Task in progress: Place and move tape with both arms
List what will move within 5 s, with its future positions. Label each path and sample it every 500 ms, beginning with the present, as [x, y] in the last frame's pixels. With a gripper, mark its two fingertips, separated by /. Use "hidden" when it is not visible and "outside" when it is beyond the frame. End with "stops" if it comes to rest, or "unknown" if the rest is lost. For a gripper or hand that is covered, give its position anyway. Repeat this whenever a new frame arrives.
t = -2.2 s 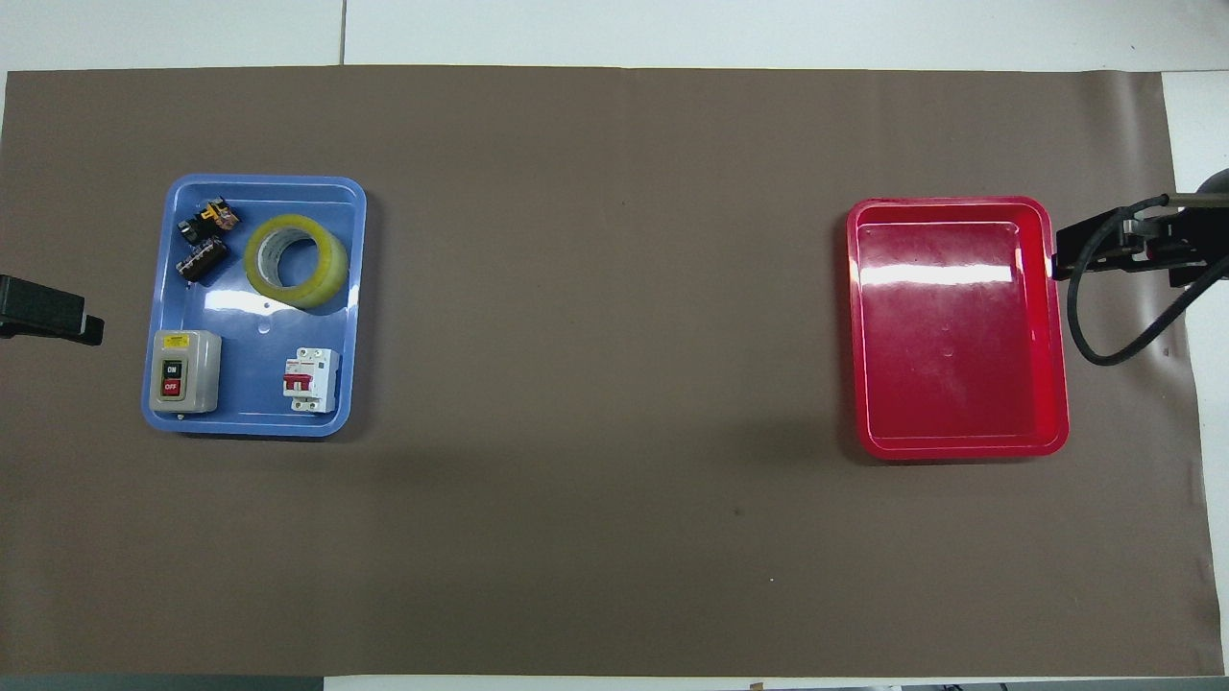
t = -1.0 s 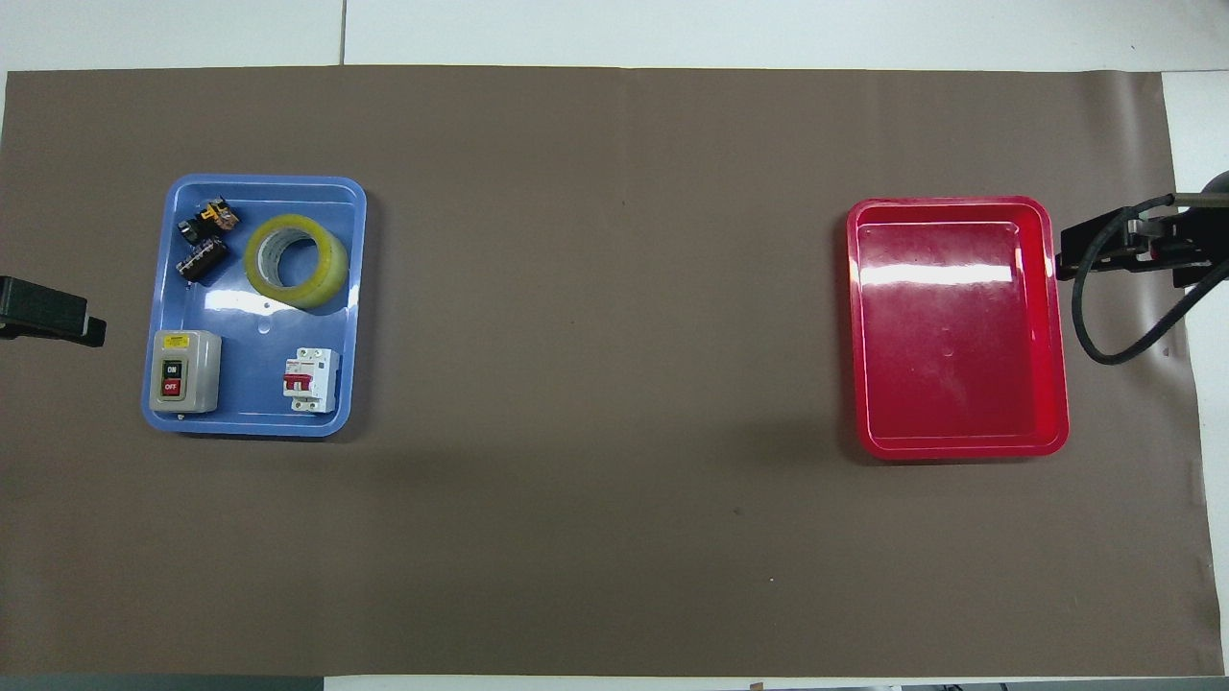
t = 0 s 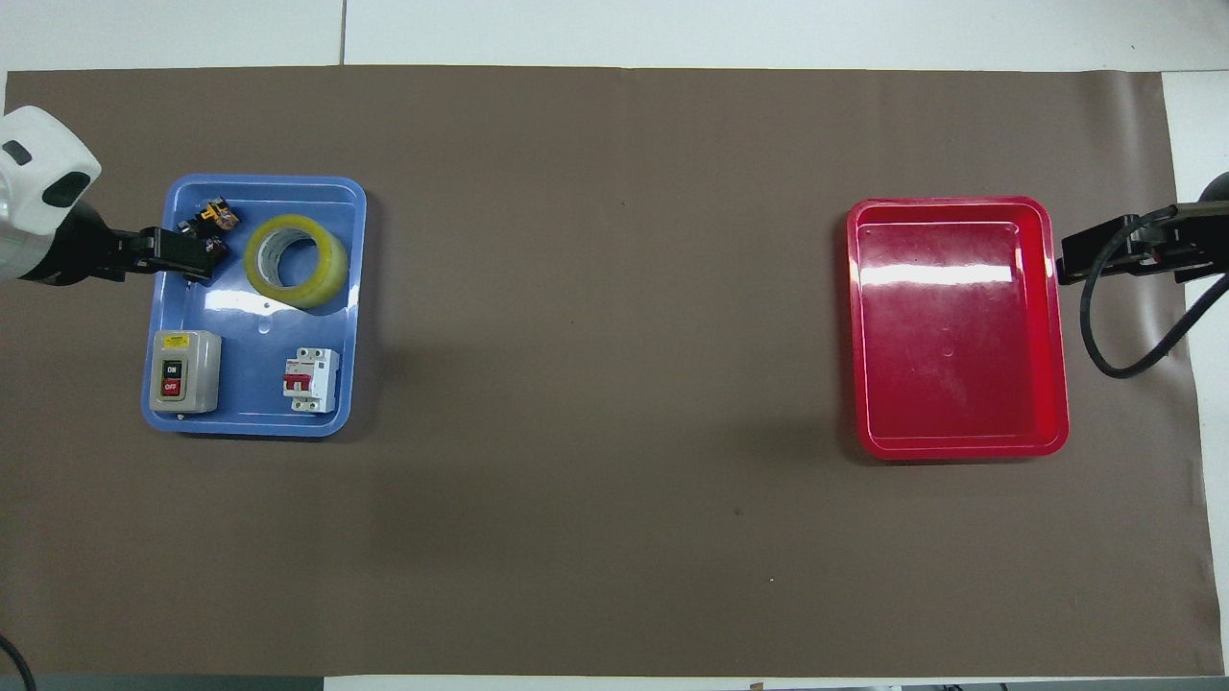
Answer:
yellow tape roll: [296, 261] [296, 261] [296, 261] [294, 262] [296, 266] [370, 284] [538, 311] [581, 330] [605, 344] stops
robot's left gripper: [195, 263]/[111, 267] [256, 236]/[184, 239] [276, 245]/[212, 248] [270, 255]/[237, 257] [244, 260]/[229, 260] [329, 278]/[311, 278] [503, 309]/[487, 311] [564, 326]/[549, 329] [575, 344]/[558, 346] [597, 334]/[531, 344] [477, 292]/[396, 303]
robot's right gripper: [1180, 268]/[1069, 270] [1180, 266]/[1069, 271] [1179, 266]/[1069, 271] [1177, 269]/[1067, 272] [1176, 270]/[1066, 273] [1176, 271]/[1066, 273] [1176, 271]/[1066, 273] [1177, 271]/[1066, 273] [1177, 271]/[1066, 273] [1175, 270]/[1065, 273] [1027, 259]/[929, 270]

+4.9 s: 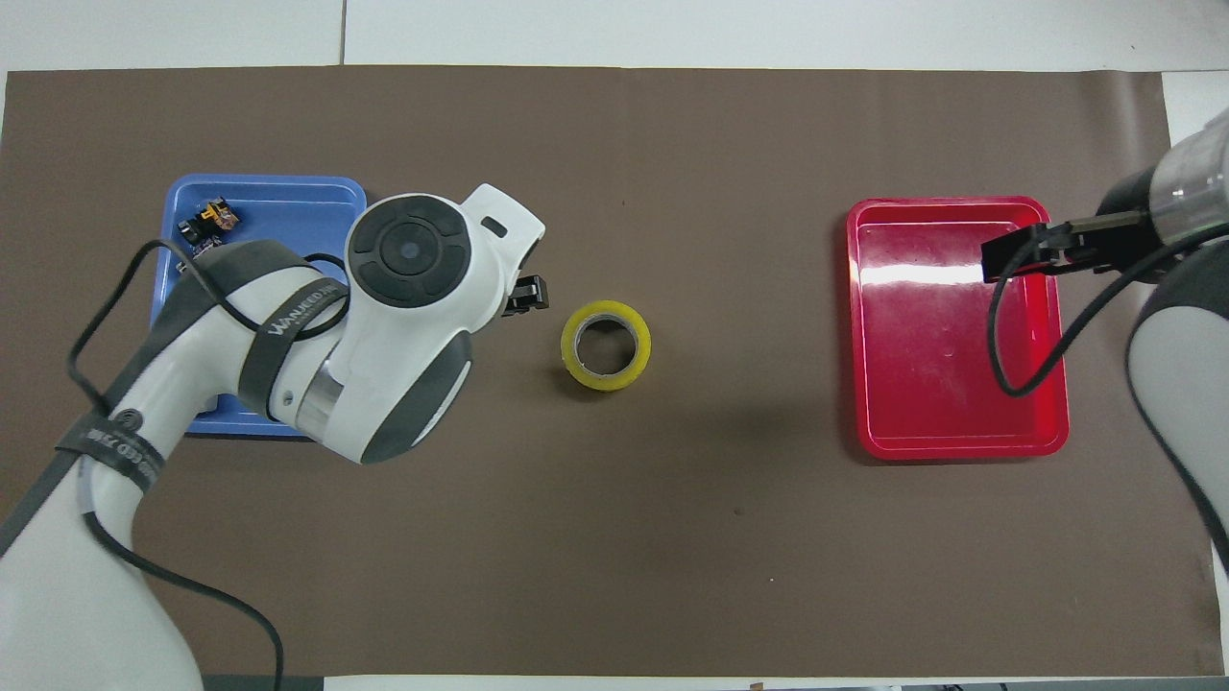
yellow tape roll: [605, 345] [605, 345] [605, 345] [605, 345] [605, 345] [606, 346] [611, 345] [653, 312] [810, 249] [947, 267] [946, 307]
robot's left gripper: [515, 298]/[436, 312] [343, 273]/[254, 279] [183, 283]/[86, 284] [105, 273]/[5, 284] [81, 291]/outside [86, 292]/outside [93, 293]/outside stops
robot's right gripper: [1097, 259]/[994, 268] [843, 259]/[758, 274] [722, 301]/[648, 319] [681, 319]/[614, 336] [683, 330]/[620, 345] [678, 334]/[619, 349] [651, 337]/[637, 341] [674, 304]/[658, 307] [860, 242]/[843, 244] [993, 254]/[976, 259] [973, 297]/[958, 302]

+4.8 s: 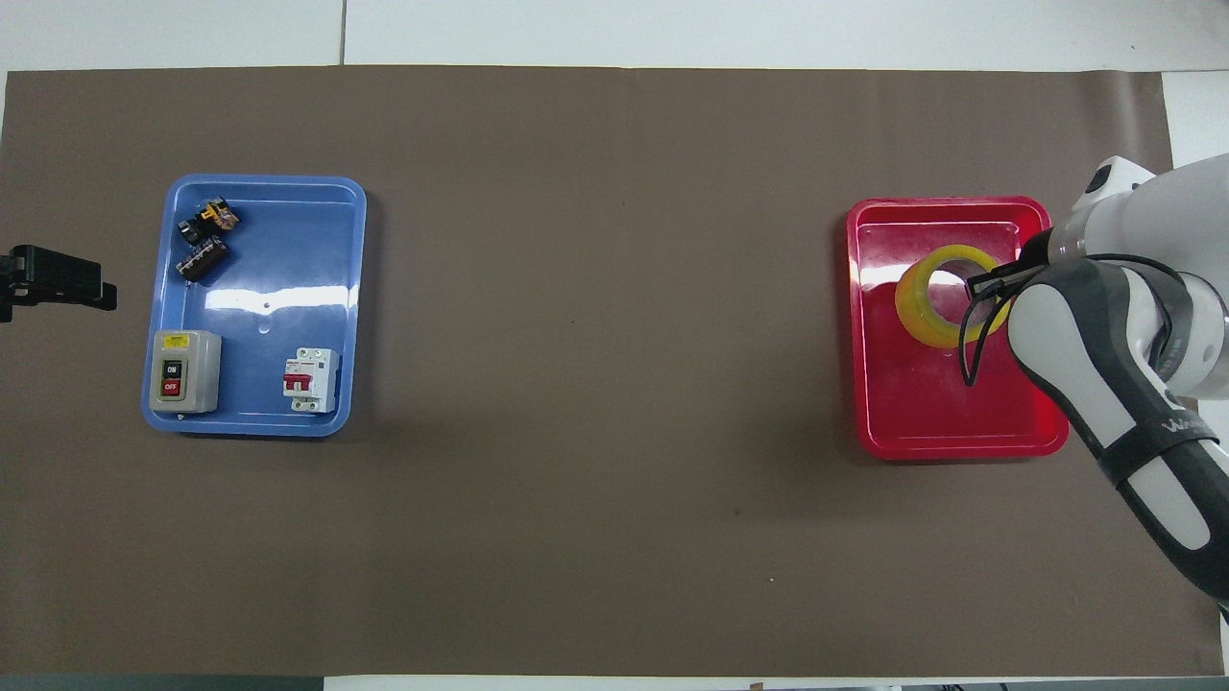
yellow tape roll: [952, 296] [938, 325] [949, 330] stops
robot's right gripper: [987, 285]/[972, 289] [970, 310]/[956, 316] [979, 314]/[965, 320] [999, 309]/[962, 325] [1014, 271]/[943, 286] [1039, 241]/[948, 243] [1176, 265]/[1062, 261] [1201, 287]/[1086, 285] [1191, 283]/[1077, 283] stops

